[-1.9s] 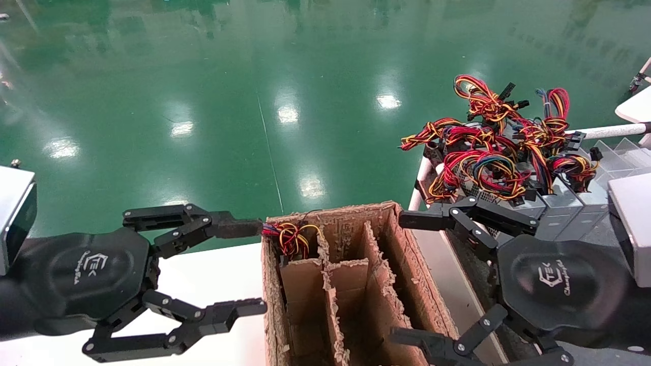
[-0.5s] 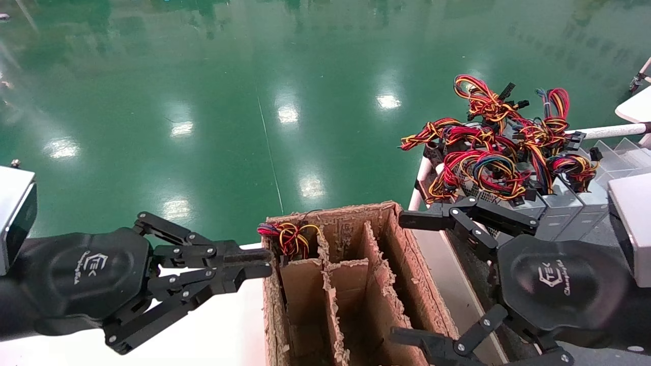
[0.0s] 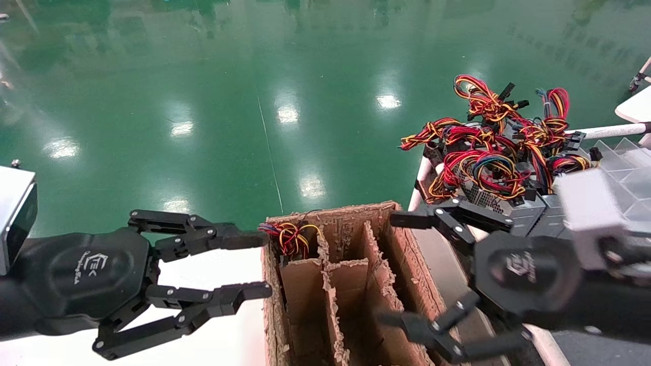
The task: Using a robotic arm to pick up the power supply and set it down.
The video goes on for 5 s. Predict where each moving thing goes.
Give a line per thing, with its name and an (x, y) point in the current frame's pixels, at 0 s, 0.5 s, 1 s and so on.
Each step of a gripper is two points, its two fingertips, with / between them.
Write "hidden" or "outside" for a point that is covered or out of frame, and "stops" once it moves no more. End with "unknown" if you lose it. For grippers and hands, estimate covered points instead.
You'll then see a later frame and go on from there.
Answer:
grey power supply with coloured cables: (298, 260) (298, 260) (298, 260) (298, 260) (298, 260) (298, 260) (299, 258) (312, 240) (357, 178) (468, 175) (538, 198)
robot's left gripper: (258, 243)/(257, 215) (250, 266)/(250, 197) (238, 284)/(241, 185) stops
robot's right gripper: (383, 322)/(390, 245) (359, 301)/(372, 242) (297, 271)/(319, 232) (267, 260)/(290, 225) (263, 254)/(283, 226) (264, 246)/(275, 231) (270, 231)/(274, 227) (298, 187)/(300, 184) (368, 92)/(371, 90) (488, 42)/(491, 39) (580, 85)/(582, 82)

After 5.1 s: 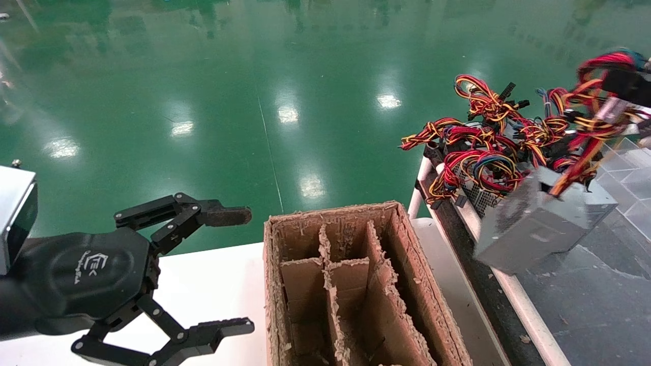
grey power supply with coloured cables: (550, 204) (581, 229) (578, 239) (561, 241) (544, 242) (541, 243) (538, 245) (532, 247) stops
robot's right gripper: (594, 92)/(596, 89) (636, 131)/(638, 128) (642, 153)/(645, 150) (596, 164)/(598, 161) (559, 162)/(561, 159) (544, 162)/(547, 160) (546, 164)/(551, 159) (548, 155)/(560, 142) (509, 175)/(526, 146) (469, 208)/(483, 164) (430, 260)/(438, 198)

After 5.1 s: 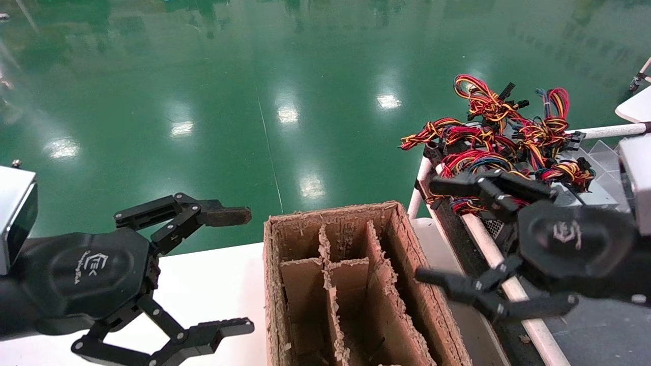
robot's right gripper: (422, 274)/(429, 207) (393, 344)/(396, 252) (394, 343)/(396, 250) (395, 339)/(398, 248) stops

